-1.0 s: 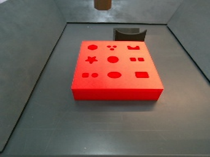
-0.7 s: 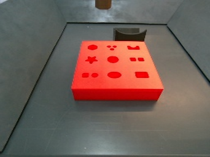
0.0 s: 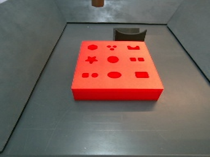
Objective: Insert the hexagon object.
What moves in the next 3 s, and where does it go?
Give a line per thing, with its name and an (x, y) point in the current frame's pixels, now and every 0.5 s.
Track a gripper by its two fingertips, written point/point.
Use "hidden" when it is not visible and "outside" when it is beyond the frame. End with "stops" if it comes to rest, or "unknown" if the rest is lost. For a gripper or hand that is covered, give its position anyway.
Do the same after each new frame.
brown hexagonal peg: (98, 1) (96, 4) (96, 14) (95, 20) (94, 26) (94, 32) (92, 36)
gripper: outside outside (103, 6)/(91, 8) (102, 15)/(90, 17) (99, 22)/(88, 24) (100, 27)/(89, 29) (97, 30)/(86, 32)

